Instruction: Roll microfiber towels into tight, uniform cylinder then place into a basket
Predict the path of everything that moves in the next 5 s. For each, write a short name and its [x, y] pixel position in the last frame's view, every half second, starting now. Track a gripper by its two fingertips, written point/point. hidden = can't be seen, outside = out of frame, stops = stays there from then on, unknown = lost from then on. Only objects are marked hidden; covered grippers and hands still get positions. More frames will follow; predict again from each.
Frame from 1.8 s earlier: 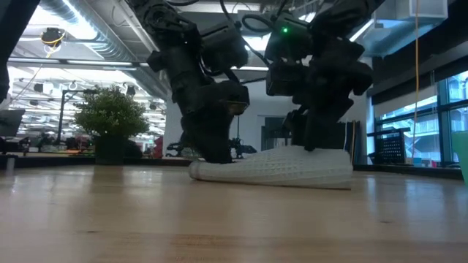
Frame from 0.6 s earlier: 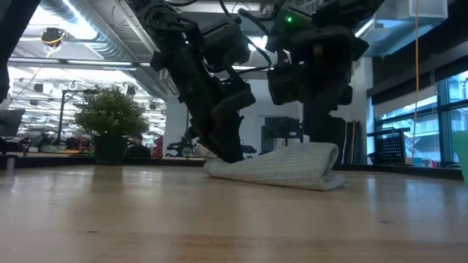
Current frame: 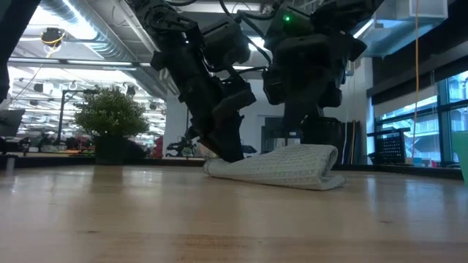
white waffle microfiber towel: [282, 168] [282, 168] [278, 168] [273, 168] [271, 168] [273, 168] [272, 167] [274, 163] [274, 162] [284, 152] [314, 123]
robot's left gripper: [237, 164]/[241, 163] [237, 164]/[241, 163] [239, 163]/[244, 162] [240, 163]/[244, 162] [239, 163]/[244, 162] [240, 163]/[244, 161] [240, 163]/[244, 162] [240, 163]/[244, 161] [240, 163]/[245, 162] [238, 114]/[242, 110] [211, 56]/[214, 52]
robot's right gripper: [289, 129]/[302, 161] [279, 144]/[295, 167] [274, 152]/[290, 174] [267, 168]/[282, 182] [270, 173]/[281, 182] [290, 187]/[290, 180] [294, 188]/[287, 181] [291, 185]/[289, 182] [289, 184]/[289, 183] [289, 180]/[288, 180] [316, 130]/[316, 131]

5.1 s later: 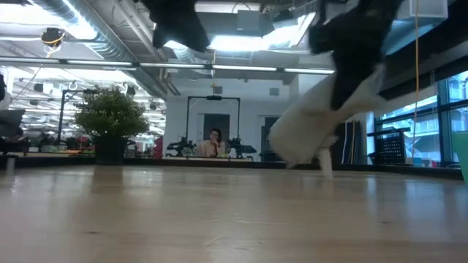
white waffle microfiber towel: [322, 115] [412, 106] [455, 113] hidden hidden hidden hidden hidden hidden hidden hidden
robot's left gripper: [207, 51]/[209, 46] [204, 49]/[206, 44] [205, 53]/[207, 48] [206, 54]/[208, 50] [206, 54]/[208, 50] [206, 54]/[208, 50] [206, 54]/[208, 50] [206, 54]/[208, 50] [206, 54]/[208, 50] [184, 7]/[184, 6] outside
robot's right gripper: [330, 112]/[331, 113] [438, 66]/[439, 69] outside outside outside outside outside outside outside [371, 10]/[371, 10] outside

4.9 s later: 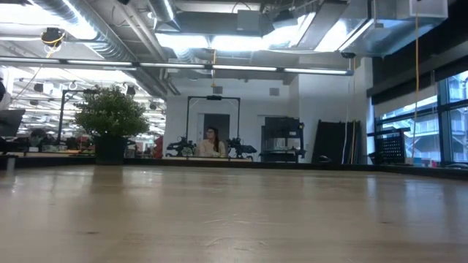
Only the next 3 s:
robot's left gripper: outside outside [109, 1]/[109, 1] [115, 28]/[115, 28] [120, 60]/[120, 60] stops
robot's right gripper: outside outside [390, 12]/[390, 12] [381, 43]/[381, 44] [378, 57]/[378, 57] [370, 66]/[370, 66] [370, 66]/[370, 66]

